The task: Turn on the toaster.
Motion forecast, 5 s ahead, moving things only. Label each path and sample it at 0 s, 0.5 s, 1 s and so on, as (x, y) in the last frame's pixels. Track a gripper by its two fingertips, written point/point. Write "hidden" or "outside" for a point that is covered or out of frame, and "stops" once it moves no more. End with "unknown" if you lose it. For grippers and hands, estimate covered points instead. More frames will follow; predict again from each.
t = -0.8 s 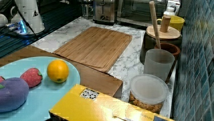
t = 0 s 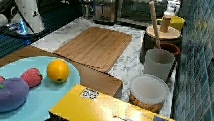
toaster lever: (102, 4) (102, 4) (102, 4) (102, 4) (102, 4) (102, 4) (102, 4) (102, 5) (102, 9) (102, 12) (102, 13)
black robot gripper: outside outside outside outside outside outside outside (101, 4)/(103, 4) (101, 8)/(103, 8) (101, 11)/(103, 11) (101, 12)/(103, 13)

